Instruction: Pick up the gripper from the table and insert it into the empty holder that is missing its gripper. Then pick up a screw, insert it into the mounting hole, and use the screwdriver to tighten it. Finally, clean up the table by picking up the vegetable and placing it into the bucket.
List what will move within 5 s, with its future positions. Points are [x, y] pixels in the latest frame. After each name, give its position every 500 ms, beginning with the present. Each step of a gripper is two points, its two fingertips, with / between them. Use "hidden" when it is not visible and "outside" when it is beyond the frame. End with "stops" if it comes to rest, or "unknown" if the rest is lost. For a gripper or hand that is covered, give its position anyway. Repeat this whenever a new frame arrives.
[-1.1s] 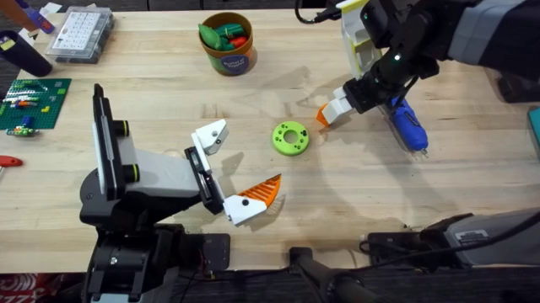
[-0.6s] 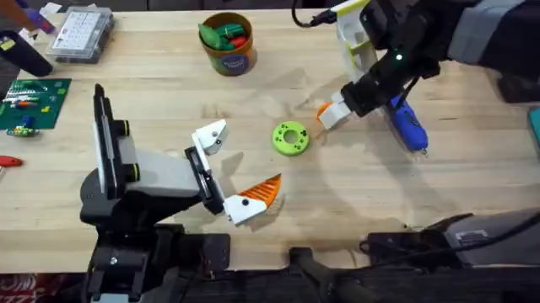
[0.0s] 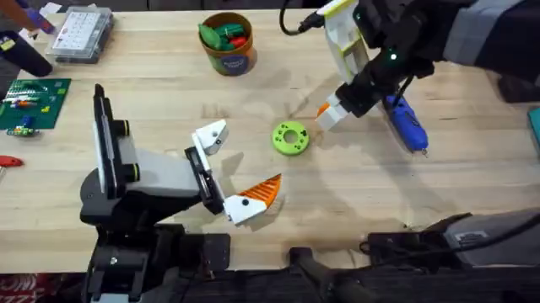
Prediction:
orange gripper finger: [325, 116] [325, 116] [325, 116] [325, 116] [331, 95] [334, 67] [315, 53] [296, 63] [281, 100] [274, 115] [268, 124]
robot's right gripper: [323, 124]/[347, 104] [324, 119]/[347, 100] [327, 117]/[338, 107] [332, 112]/[332, 112] [339, 89]/[339, 89] [349, 64]/[349, 64] [325, 60]/[325, 60] [306, 67]/[306, 67] [296, 98]/[296, 98] [288, 121]/[288, 121] [281, 122]/[281, 122]

